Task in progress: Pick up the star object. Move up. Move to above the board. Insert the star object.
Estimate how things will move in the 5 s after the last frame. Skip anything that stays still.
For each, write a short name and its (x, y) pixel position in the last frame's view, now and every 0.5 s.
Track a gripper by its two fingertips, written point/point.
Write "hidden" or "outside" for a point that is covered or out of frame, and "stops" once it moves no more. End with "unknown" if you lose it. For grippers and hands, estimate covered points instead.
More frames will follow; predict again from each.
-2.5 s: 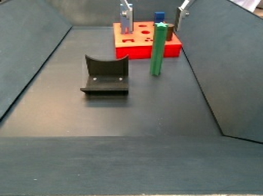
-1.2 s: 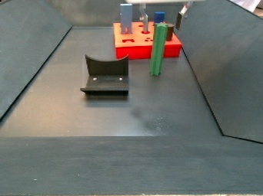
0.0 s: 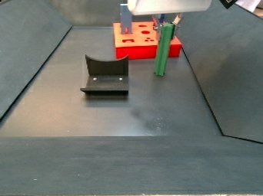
green star peg: (164, 50) (165, 44) (168, 29) (171, 15) (172, 7) (165, 2) (157, 0) hidden (150, 2) (155, 4) (160, 8)
gripper: (158, 39)/(170, 38) (160, 36)/(172, 35) (163, 17)/(176, 16) outside outside outside outside outside outside outside outside

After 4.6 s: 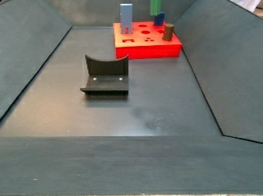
green star peg: (156, 5) (161, 8) (164, 11) (164, 11) (164, 12) (162, 12) (162, 14) (162, 14) (161, 14) (163, 14) (164, 14)

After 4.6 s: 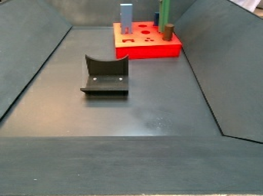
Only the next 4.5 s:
green star peg: (164, 14) (164, 14) (164, 14) (164, 14) (164, 14) (166, 14) (164, 15) (161, 17) (158, 20) (156, 21)
red shape board: (147, 40) (147, 40) (147, 40) (147, 40) (147, 40) (148, 40) (147, 39) (144, 39) (140, 38) (136, 37)
light blue two-prong peg: (126, 20) (126, 20) (126, 20) (126, 20) (126, 20) (128, 20) (127, 19) (125, 18) (122, 17) (120, 16)
brown cylinder peg: (168, 32) (168, 32) (168, 32) (168, 32) (168, 32) (170, 32) (169, 32) (165, 32) (160, 32) (156, 31)
gripper: outside outside outside outside outside outside (160, 2)/(169, 0) (155, 8)/(164, 7) (151, 13)/(160, 12) (153, 14)/(162, 13)

